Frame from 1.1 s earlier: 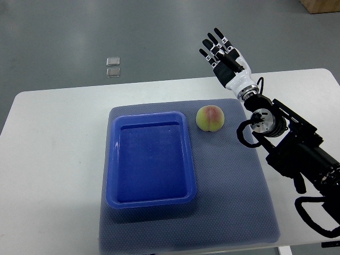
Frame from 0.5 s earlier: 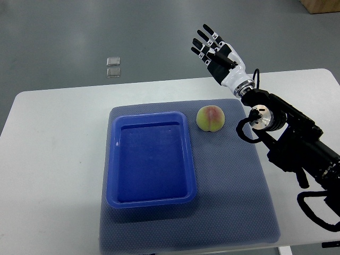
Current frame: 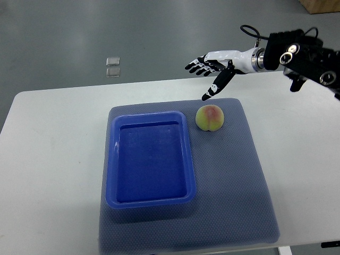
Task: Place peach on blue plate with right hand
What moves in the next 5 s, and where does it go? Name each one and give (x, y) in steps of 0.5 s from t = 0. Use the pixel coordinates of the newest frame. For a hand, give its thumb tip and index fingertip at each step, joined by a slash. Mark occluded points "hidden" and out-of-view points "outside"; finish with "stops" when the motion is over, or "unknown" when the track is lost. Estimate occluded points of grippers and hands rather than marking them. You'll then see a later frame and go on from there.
yellow-red peach: (210, 118) (210, 118) (210, 118) (210, 118) (213, 107) (222, 80) (226, 67) (182, 105) (155, 131) (154, 142) (148, 149)
right five-fingered robot hand: (203, 99)/(186, 67) (217, 103)/(192, 79) (212, 122)/(189, 98) (212, 129)/(192, 106) (216, 121)/(198, 100) (225, 94)/(206, 75) (231, 84)/(207, 63) (185, 118)/(165, 99) (158, 144)/(140, 126) (157, 154)/(139, 137) (145, 150)/(125, 129)

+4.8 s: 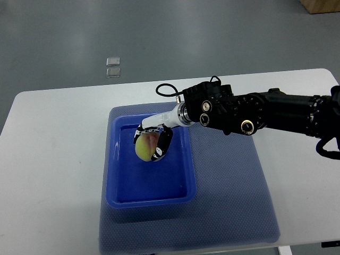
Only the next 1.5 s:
yellow-red peach: (150, 147) (146, 151) (142, 154) (142, 154)
right five-fingered robot hand: (153, 159)/(134, 142) (132, 137)/(111, 109) (134, 109)/(113, 75) (229, 58)/(220, 34)

